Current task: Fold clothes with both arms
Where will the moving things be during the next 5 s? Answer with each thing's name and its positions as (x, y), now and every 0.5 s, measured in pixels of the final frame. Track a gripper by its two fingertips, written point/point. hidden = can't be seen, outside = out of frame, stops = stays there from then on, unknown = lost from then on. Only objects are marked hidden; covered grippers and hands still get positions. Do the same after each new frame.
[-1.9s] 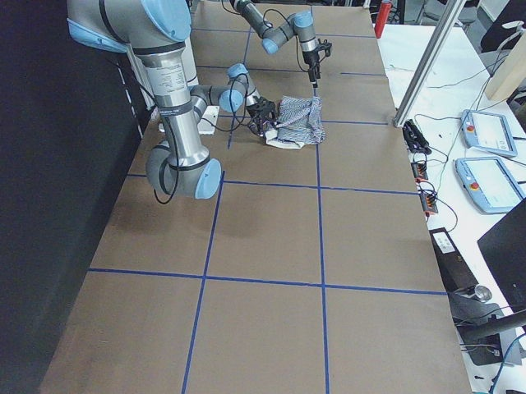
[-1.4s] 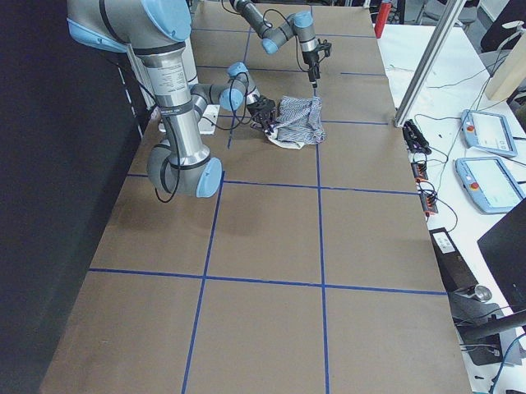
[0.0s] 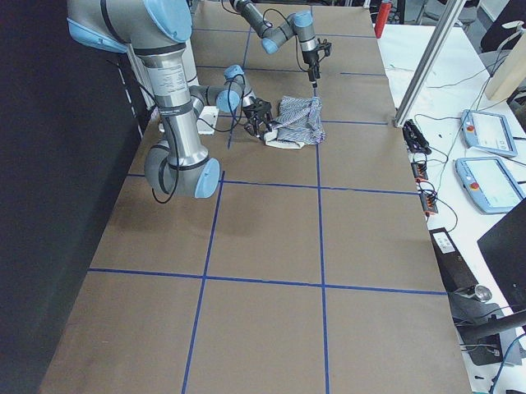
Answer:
striped shirt with white collar: (298, 122) (298, 122) (298, 122) (298, 122) (298, 122) (303, 123) (305, 124) (307, 125) stops
robot's right gripper: (271, 132)/(263, 140) (270, 134)/(262, 142) (272, 135)/(265, 141) (273, 137)/(269, 140) (278, 134)/(278, 134) (297, 124)/(296, 125) (320, 132)/(319, 133) (326, 142)/(325, 143) (335, 138)/(325, 144) (334, 122)/(323, 132) (309, 112)/(299, 124)

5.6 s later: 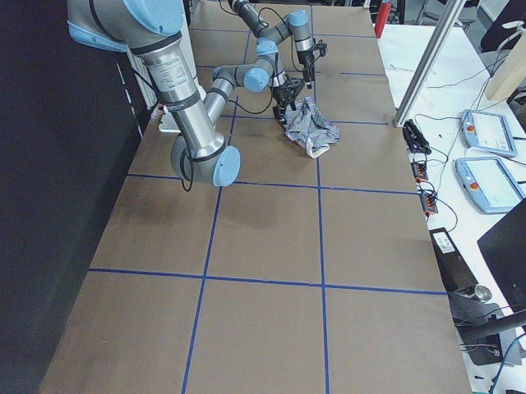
robot's left gripper: (315, 81)/(311, 88) (314, 80)/(311, 87) (314, 80)/(311, 88) (314, 80)/(311, 88) (314, 80)/(311, 88) (314, 80)/(311, 88) (313, 80)/(311, 88) (312, 81)/(310, 88) (311, 73)/(307, 80) (317, 37)/(310, 47) (315, 15)/(307, 25)
robot's right gripper: (287, 116)/(279, 128) (291, 131)/(287, 140) (293, 130)/(292, 137) (293, 136)/(293, 136) (307, 127)/(307, 127) (332, 122)/(332, 122) (339, 124)/(339, 124) (348, 109)/(345, 117) (355, 106)/(353, 118) (360, 139)/(367, 154) (331, 213)/(342, 235)

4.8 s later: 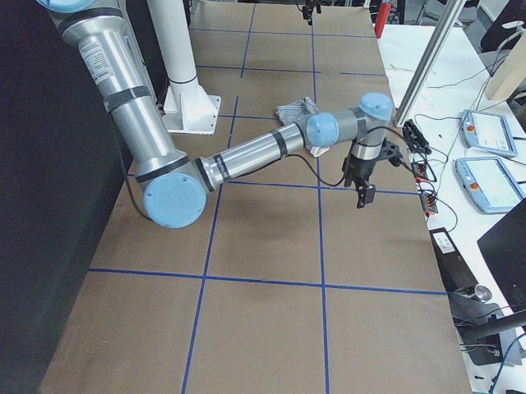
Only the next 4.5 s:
robot's left gripper: (319, 17)/(311, 28) (308, 10)/(302, 20) outside/(293, 5) outside stops
robot's right gripper: (348, 186)/(360, 205) (288, 256)/(294, 284) (262, 269)/(263, 299) stops

